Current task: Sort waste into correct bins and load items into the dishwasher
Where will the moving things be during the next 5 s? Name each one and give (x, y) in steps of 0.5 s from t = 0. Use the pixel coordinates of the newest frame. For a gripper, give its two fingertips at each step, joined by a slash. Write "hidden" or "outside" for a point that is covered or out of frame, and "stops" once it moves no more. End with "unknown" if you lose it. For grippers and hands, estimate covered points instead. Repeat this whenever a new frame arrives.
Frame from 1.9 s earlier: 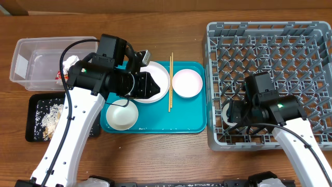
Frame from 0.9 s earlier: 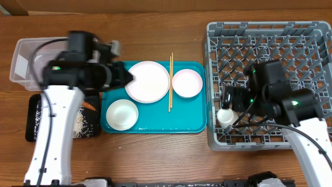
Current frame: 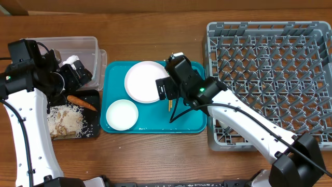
pink bowl: hidden (187, 83) (188, 83) (188, 83) (188, 83) (201, 51) (223, 45) (230, 51) (224, 55) (225, 58) (228, 64)
robot's right gripper: (160, 85)/(184, 78) (165, 82)/(172, 80) (169, 84)/(175, 83) (172, 84)/(173, 84) (174, 84)/(174, 84) (170, 60)/(170, 60) (248, 36)/(248, 36) (238, 45)/(238, 45) (229, 47)/(229, 47) (232, 49)/(232, 49) (255, 49)/(255, 54)

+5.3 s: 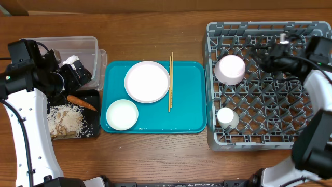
small white cup: (227, 118) (227, 118) (227, 118) (227, 118) (227, 118) (227, 118) (227, 118) (227, 118) (227, 118) (227, 118) (223, 113)
white bowl: (122, 115) (122, 115) (122, 115) (125, 116) (128, 116) (158, 95) (194, 67) (296, 68) (307, 83) (291, 98) (278, 100)
robot's right gripper: (246, 50)/(247, 54) (164, 95)/(173, 90) (136, 112)/(145, 106) (139, 115)/(145, 111) (141, 114)/(144, 112) (148, 111)/(148, 111) (206, 65)/(206, 65) (325, 69)/(325, 69) (327, 93)/(327, 93) (296, 102)/(296, 102) (279, 99)/(279, 99)

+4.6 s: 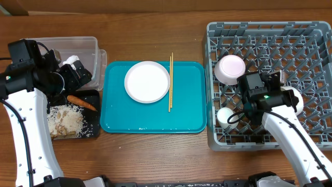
small white cup: (227, 118) (222, 112) (222, 112) (222, 112) (222, 112) (222, 112) (223, 114) (226, 116) (228, 117) stops
white bowl: (288, 101) (275, 100) hidden hidden (257, 122) (257, 122) (258, 122) (262, 122) (265, 122) stops
robot's right gripper: (295, 102)/(296, 102) (274, 100)/(277, 99) (238, 115)/(264, 106) (202, 87)/(227, 80) (201, 86)/(211, 86) (205, 88)/(212, 88) (211, 92)/(212, 92) (214, 97)/(215, 97) (214, 96)/(223, 95) (177, 75)/(190, 75) (165, 65)/(176, 65)

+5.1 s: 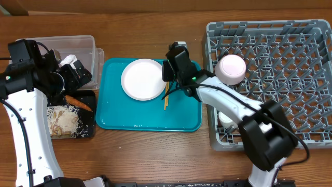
pink plate: (144, 79) (143, 79) (142, 79) (141, 82) (146, 90) (151, 94) (153, 95) (153, 95) (152, 96) (152, 96) (160, 96)
wooden chopstick: (167, 82) (166, 82) (166, 82) (165, 82) (168, 84) (173, 85) stops
wooden chopstick: (169, 78) (168, 78) (168, 78) (166, 78) (170, 83) (177, 88) (178, 91) stops
robot's right gripper: (164, 66)/(174, 65) (162, 82)/(168, 82) (162, 80)/(168, 80) (164, 83)/(168, 83) (171, 87)/(172, 86) (176, 92)/(177, 92) (174, 95)/(183, 94) (172, 91)/(178, 91) (174, 93)/(177, 93) (176, 93)/(176, 93) (180, 92)/(180, 92)

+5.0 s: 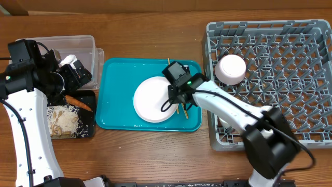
pink plate: (156, 99) (212, 51) (276, 47) (282, 55) (271, 68) hidden hidden hidden (250, 70) (253, 69) (257, 66)
robot's right gripper: (180, 94)/(180, 94) (252, 50)/(252, 50) (320, 46)/(320, 46) (307, 55)/(307, 55) (297, 61)/(299, 61) (290, 60)/(301, 57) (255, 56)/(268, 52) (232, 71)/(244, 66) (249, 68)/(262, 66) (234, 70)/(246, 67) (245, 71)/(257, 69)

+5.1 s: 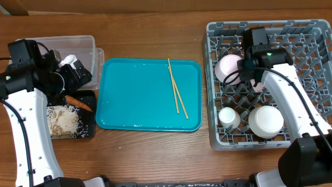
pink plate: (258, 66) (267, 67) stops
wooden chopstick: (173, 86) (173, 86) (173, 86) (173, 86) (173, 86) (172, 86) (173, 88) (195, 85) (246, 68) (259, 65) (246, 81)
robot's right gripper: (249, 71)/(261, 68) (277, 70)/(296, 70) (261, 53)/(279, 57) (190, 85)/(197, 83) (168, 89)/(175, 87) (170, 91)/(175, 90) (173, 91)/(173, 91) (183, 84)/(183, 84) (249, 74)/(249, 74) (254, 70)/(263, 71) (245, 70)/(256, 71)

